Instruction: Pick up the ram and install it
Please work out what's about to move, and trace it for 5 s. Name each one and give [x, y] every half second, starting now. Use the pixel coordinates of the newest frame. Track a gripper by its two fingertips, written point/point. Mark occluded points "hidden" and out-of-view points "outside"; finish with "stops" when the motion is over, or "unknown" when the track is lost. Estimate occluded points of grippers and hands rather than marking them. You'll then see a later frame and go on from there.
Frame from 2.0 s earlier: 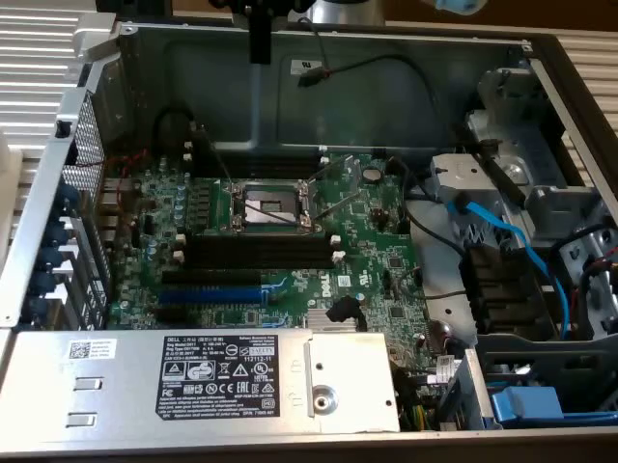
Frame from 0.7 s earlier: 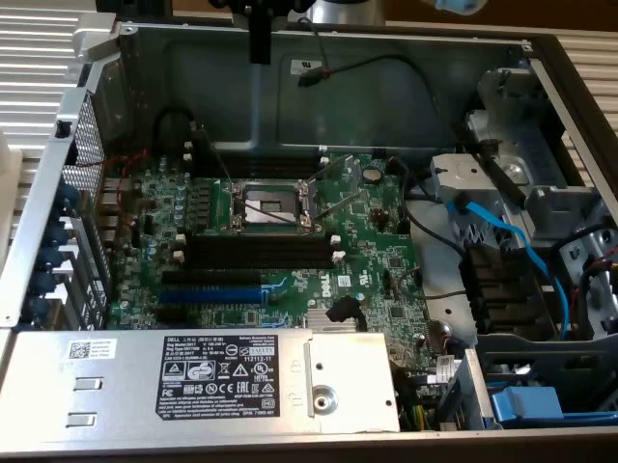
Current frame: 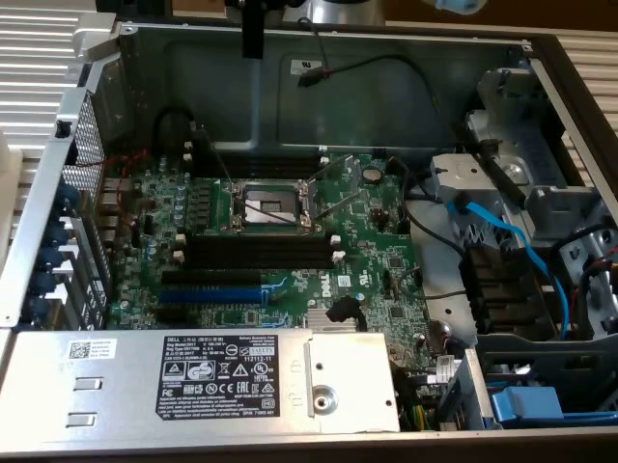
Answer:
gripper: [253, 51]/[252, 50] [220, 41]/[220, 41] [187, 39]/[186, 39] [125, 37]/[124, 37] [71, 35]/[70, 34] [7, 32]/[6, 32] outside outside outside outside outside

